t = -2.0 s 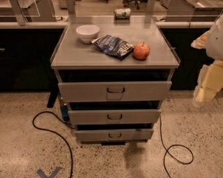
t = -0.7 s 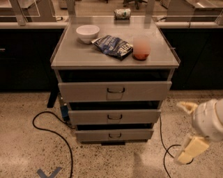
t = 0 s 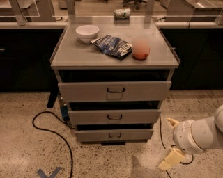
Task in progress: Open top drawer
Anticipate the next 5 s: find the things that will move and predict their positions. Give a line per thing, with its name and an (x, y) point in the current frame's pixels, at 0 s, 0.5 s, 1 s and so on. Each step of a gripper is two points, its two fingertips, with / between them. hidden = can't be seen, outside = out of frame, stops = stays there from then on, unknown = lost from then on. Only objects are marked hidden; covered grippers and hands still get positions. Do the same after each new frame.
white robot gripper with yellow fingers: (166, 119)/(160, 168) (164, 117)/(157, 165) (160, 100)/(149, 141) (159, 84)/(145, 119) (162, 78)/(147, 113) (147, 69)/(137, 106) (141, 66)/(133, 103) (137, 68)/(130, 105) (136, 68)/(129, 105) (137, 79)/(129, 115) (137, 77)/(128, 113)

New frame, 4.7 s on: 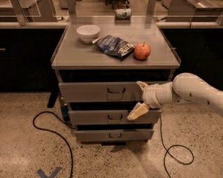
white robot gripper with yellow fingers: (137, 82)/(129, 119) (137, 74)/(128, 110) (137, 72)/(127, 107) (135, 73)/(124, 106) (130, 72)/(116, 102) (130, 72)/(117, 102) (129, 74)/(119, 105) (128, 76)/(120, 105) (125, 80)/(120, 98) (124, 82)/(120, 96) (124, 83)/(120, 98)

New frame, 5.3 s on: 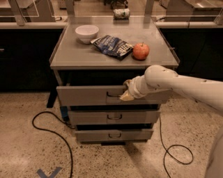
gray drawer with dark handle: (114, 94) (114, 95) (115, 96) (115, 97) (114, 97) (115, 98) (115, 99) (114, 100) (115, 101) stops
white robot gripper with yellow fingers: (123, 84)/(120, 98) (123, 86)/(120, 100) (124, 87)/(121, 102) (124, 89)/(121, 103) (124, 90)/(121, 105) (124, 90)/(121, 105) (125, 91)/(122, 107) (124, 94)/(121, 110) (125, 95)/(122, 111) (125, 97)/(122, 112) (125, 99)/(123, 114)

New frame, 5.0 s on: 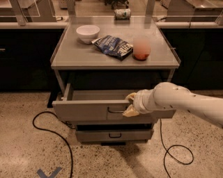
gray drawer with dark handle: (115, 103) (115, 104) (115, 105) (115, 106) (115, 107) (115, 108) (115, 110) (115, 111) (115, 112) (115, 113) (115, 114)
white robot gripper with yellow fingers: (125, 99)/(123, 114) (125, 100)/(123, 116) (126, 102)/(123, 119) (126, 105)/(124, 121) (126, 106)/(124, 122) (127, 108)/(124, 124) (127, 111)/(124, 128) (128, 112)/(124, 130) (128, 114)/(124, 133) (129, 116)/(125, 135) (129, 117)/(125, 136)

